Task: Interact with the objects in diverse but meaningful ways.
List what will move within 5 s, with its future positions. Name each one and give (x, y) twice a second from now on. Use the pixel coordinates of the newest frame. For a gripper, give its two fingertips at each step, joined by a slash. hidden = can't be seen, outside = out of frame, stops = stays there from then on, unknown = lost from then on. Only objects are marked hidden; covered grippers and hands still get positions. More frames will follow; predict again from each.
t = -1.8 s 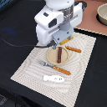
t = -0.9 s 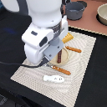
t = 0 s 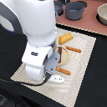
white toy fish: (54, 79) (54, 79) (54, 79) (54, 79) (54, 79) (54, 79) (56, 80) (65, 69) (77, 56) hidden hidden
gripper: (44, 73)/(51, 59) (50, 78)/(57, 64) (50, 82)/(56, 67) (47, 84)/(53, 69) (46, 84)/(52, 70) (47, 81)/(50, 74) (48, 80)/(50, 77) (57, 73)/(58, 70) (67, 53)/(68, 50) (78, 31)/(78, 28) (86, 10)/(86, 7)

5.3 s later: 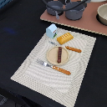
white toy fish: hidden hidden hidden hidden hidden hidden hidden (82, 1) (82, 3) (79, 8) (76, 12)
gripper: outside outside outside outside outside outside outside outside (80, 1)/outside (79, 4)/(77, 0) (83, 4)/outside

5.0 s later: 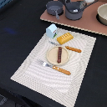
gripper: (83, 4)/outside outside outside (81, 10)/(80, 2) (73, 17)/(77, 9) (67, 20)/(75, 14) (62, 21)/(73, 17) (61, 22)/(70, 17) (60, 23)/(68, 16) (58, 27)/(66, 20) (54, 29)/(63, 23)

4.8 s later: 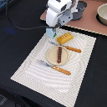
light blue milk carton: (52, 31) (52, 31) (52, 31) (52, 31) (52, 31) (52, 31) (52, 31) (51, 32) (51, 32) (52, 28) (49, 27)
gripper: (56, 28)/(65, 22) (53, 29)/(61, 23) (50, 30)/(58, 24) (50, 31)/(58, 25) (50, 32)/(58, 26) (49, 33)/(57, 26) (48, 33)/(56, 27) (49, 32)/(55, 27) (49, 31)/(54, 28) (50, 27)/(55, 23) (46, 26)/(52, 22)

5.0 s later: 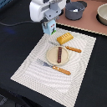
light blue milk carton: (49, 27) (42, 34) (35, 42) (33, 45) stops
gripper: (47, 25)/(53, 21) (38, 34)/(45, 30) (32, 41)/(38, 36) (30, 44)/(36, 39) (28, 48)/(38, 40) (32, 39)/(43, 31) (42, 28)/(52, 20) (47, 30)/(58, 22) (50, 33)/(64, 26) (52, 38)/(66, 32) (48, 42)/(62, 37)

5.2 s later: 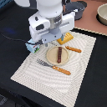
brown sausage: (60, 55) (60, 55) (60, 55) (60, 55) (60, 55) (59, 55) (59, 55) (58, 55) (55, 55) (51, 53) (51, 53)
round beige plate: (58, 56) (58, 56) (58, 56) (58, 56) (58, 56) (58, 56) (58, 56) (59, 56) (60, 57) stops
fork with orange handle: (54, 67) (54, 67) (54, 67) (54, 67) (54, 67) (54, 67) (54, 67) (55, 67) (56, 68) stops
fork with orange handle: (66, 47) (66, 47) (66, 47) (66, 47) (66, 47) (66, 47) (66, 47) (66, 47) (67, 48) stops
gripper: (47, 44)/(61, 38) (48, 45)/(63, 43) (49, 46)/(64, 46) (48, 48)/(63, 47) (47, 50)/(62, 50) (48, 51)/(62, 53) (48, 51)/(61, 56) (48, 51)/(61, 56) (49, 52)/(58, 55) (50, 52)/(52, 53) (50, 52)/(52, 53)

